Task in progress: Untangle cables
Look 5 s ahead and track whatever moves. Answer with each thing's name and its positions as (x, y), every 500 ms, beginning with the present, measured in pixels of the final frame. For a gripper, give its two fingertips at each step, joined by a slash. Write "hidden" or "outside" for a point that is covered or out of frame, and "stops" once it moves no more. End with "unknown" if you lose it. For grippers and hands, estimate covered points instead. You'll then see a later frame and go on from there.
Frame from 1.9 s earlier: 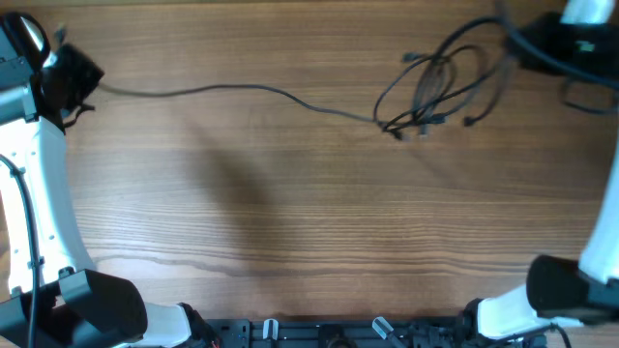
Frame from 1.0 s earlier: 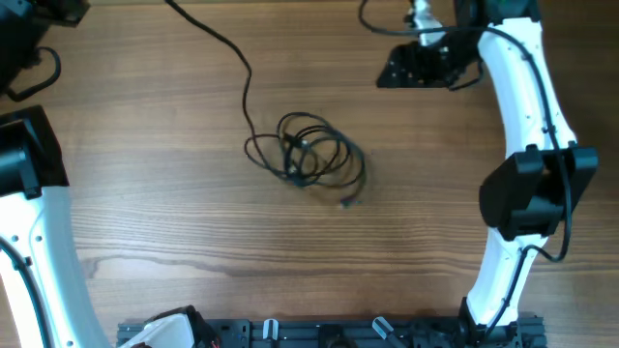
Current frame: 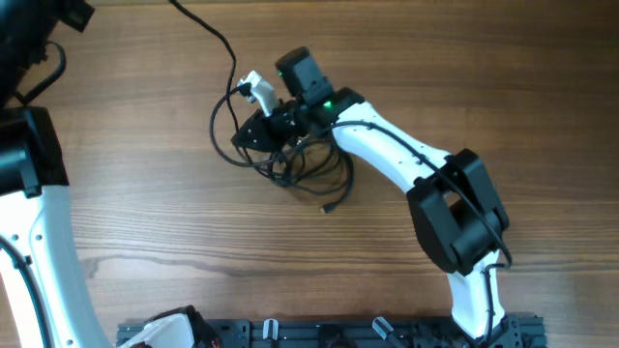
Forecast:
black cable with slim plug: (259, 111) (273, 87) (294, 84) (315, 102) (318, 102) (307, 106) (289, 118) (285, 124) (307, 130) (324, 145) (324, 145)
black USB cable with small plug: (308, 162) (318, 142) (346, 154) (374, 186) (363, 178) (343, 174) (326, 177) (319, 182) (327, 188) stops
black cable with thick plugs: (315, 168) (325, 151) (349, 161) (373, 189) (364, 183) (346, 180) (331, 182) (325, 187) (332, 190) stops
robot's left gripper: outside (116, 24)/(116, 24) (147, 62)/(147, 62) (188, 61)/(189, 61) (240, 55)/(240, 54) (239, 54)/(239, 54) (238, 54)/(239, 54) (238, 54)/(238, 54) (195, 89)/(215, 68) (220, 114)/(248, 92) (266, 154)/(288, 145)
robot's right gripper: (235, 141)/(239, 137) (297, 118)/(297, 117) outside outside (369, 3)/(369, 3) (293, 78)/(293, 78) (259, 120)/(259, 120) (249, 122)/(249, 122) (304, 114)/(305, 114) (317, 94)/(328, 93) (356, 88)/(377, 89)

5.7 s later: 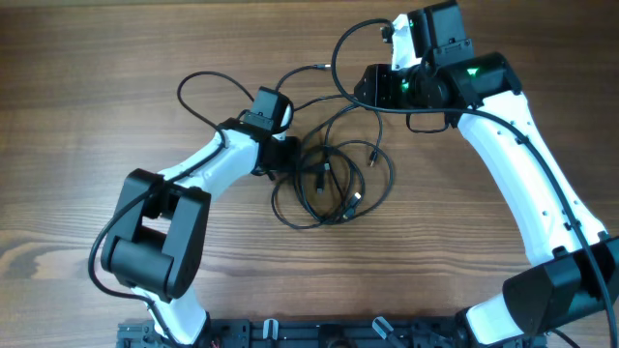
black cable with slim plug: (324, 145) (322, 145) (305, 119) (286, 107) (288, 119) (300, 132) (343, 124) (432, 85) (533, 49) (573, 68) (574, 102)
black USB cable with small plug: (329, 184) (329, 184) (311, 158) (289, 142) (288, 149) (299, 159) (304, 164) stops
black cable with thick plugs: (335, 187) (335, 187) (317, 162) (295, 150) (298, 164) (314, 182) (323, 193) stops
robot's left gripper: (278, 162)/(299, 162) (285, 161)/(294, 161) (275, 108)/(275, 108) (263, 37)/(263, 37) (262, 30)/(262, 30) (211, 84)/(211, 84) (180, 107)/(181, 105) (168, 131)/(194, 88) stops
robot's right gripper: (357, 91)/(378, 92) (357, 94)/(379, 94) (347, 102)/(367, 101) (320, 118)/(335, 110) (316, 112)/(339, 111) (312, 107)/(336, 96) (282, 150)/(289, 141) (339, 27)/(339, 27) outside outside (592, 38)/outside

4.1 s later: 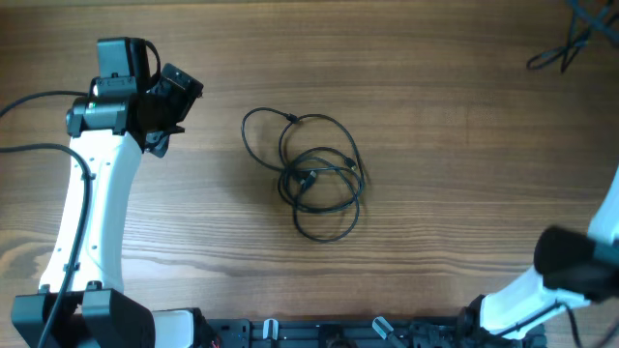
black cable with slim plug: (573, 43) (573, 77) (574, 111) (574, 122) stops
black USB cable with small plug: (302, 162) (302, 162) (302, 162) (302, 162) (302, 162) (302, 162) (302, 162) (302, 162) (303, 157) (281, 108) (264, 84)
black cable with thick plugs: (323, 193) (323, 193) (323, 193) (323, 193) (323, 193) (323, 193) (323, 193) (323, 193) (325, 189) (298, 142) (277, 112)
robot's left gripper: (168, 132)/(194, 88) (168, 132)/(194, 88) (168, 132)/(194, 88) (168, 132)/(194, 88) (168, 132)/(194, 88) (175, 145)/(197, 108) (284, 199)/(303, 186) (285, 210)/(297, 197) (295, 195)/(296, 195) (263, 49)/(263, 49) (225, 27)/(225, 27)
robot's right gripper: outside outside (611, 15)/outside outside/(603, 13) (348, 76)/(390, 65) (347, 99)/(391, 88) (348, 95)/(392, 85) (348, 95)/(392, 84) (349, 96)/(393, 85) (344, 96)/(387, 86) (317, 91)/(349, 83)

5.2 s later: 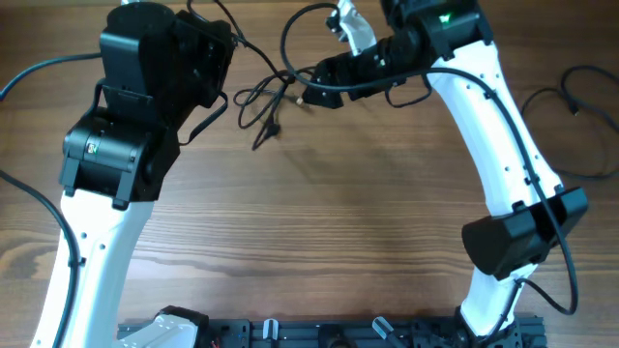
black USB cable with small plug: (259, 82) (263, 97) (275, 89) (276, 84) (261, 97) (232, 117) (240, 134) (271, 141) stops
black cable with thick plugs: (271, 106) (271, 121) (294, 103) (380, 78) (425, 87) (452, 91) (416, 104) (314, 150) stops
robot's left gripper: (225, 27)/(225, 27) (233, 29)/(233, 29) (233, 39)/(233, 39) (189, 68)/(190, 68) (113, 94)/(113, 94) (19, 138)/(19, 138) (73, 130)/(73, 130) (195, 109)/(208, 96) (241, 112)/(257, 99) (226, 121)/(264, 88) (226, 121)/(264, 88)
robot's right gripper: (305, 98)/(338, 86) (269, 101)/(298, 99) (305, 78)/(306, 78) (482, 17)/(482, 17) (521, 71)/(522, 72) (553, 74)/(553, 74) (522, 45)/(523, 45) (370, 45)/(405, 46) (374, 102)/(401, 105) (360, 115)/(373, 114) (356, 110)/(366, 107)

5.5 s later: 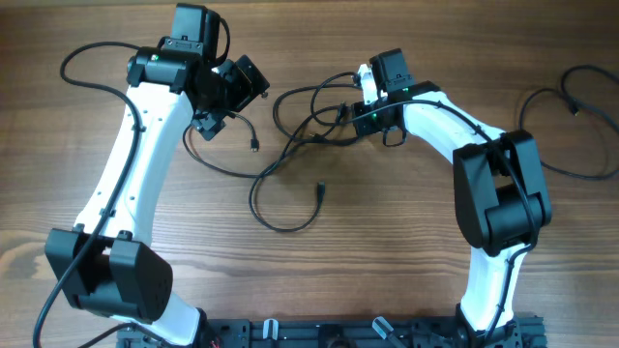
black USB cable with small plug: (271, 141) (289, 122) (348, 76) (369, 79) (371, 110) (362, 126) (354, 143) (350, 150) (347, 140) (373, 93) (548, 85)
black cable with thick plugs: (314, 150) (317, 148) (327, 138) (329, 136) (331, 137) (331, 137) (331, 137) (331, 137) (328, 137) (319, 135) (319, 135)
robot's left gripper: (226, 121)/(263, 88) (226, 121)/(263, 88) (226, 121)/(263, 88) (226, 121)/(263, 88) (226, 121)/(263, 88) (226, 121)/(263, 88) (227, 118)/(264, 84) (131, 127)/(154, 81) (138, 118)/(171, 81) (162, 105)/(198, 72) (218, 96)/(260, 74)
robot's right gripper: (355, 122)/(364, 120) (365, 81)/(366, 81) outside (467, 10)/(468, 10) (404, 26)/(404, 26) (345, 107)/(370, 104) (315, 148)/(336, 139) (281, 161)/(298, 148) (304, 183)/(305, 181) (374, 47)/(375, 47) outside

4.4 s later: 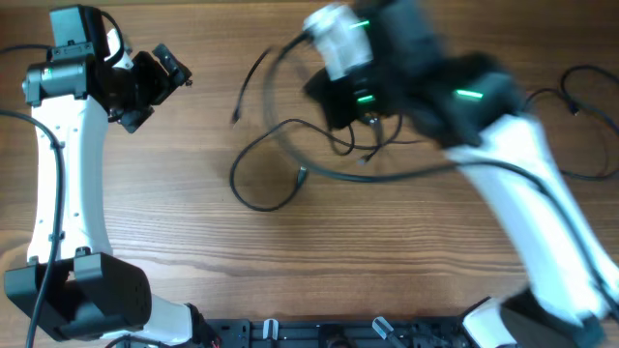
black USB cable with small plug: (334, 102) (532, 58) (614, 191) (578, 143) (580, 155) stops
black cable with thick plugs: (319, 135) (319, 135) (319, 135) (319, 135) (319, 135) (319, 135) (349, 105) (380, 75) (524, 53) (553, 50) (537, 85)
robot's left gripper: (156, 107)/(191, 73) (209, 95)/(250, 71) (237, 107)/(279, 88) (253, 104)/(296, 88) (197, 85)/(233, 56) (183, 89)/(217, 57) stops
robot's right gripper: (310, 88)/(310, 88) outside outside (591, 69)/(612, 104) (342, 104)/(372, 92) (320, 131)/(332, 117) (317, 136)/(327, 123) (338, 118)/(338, 118) outside outside/(617, 7) (407, 4)/outside

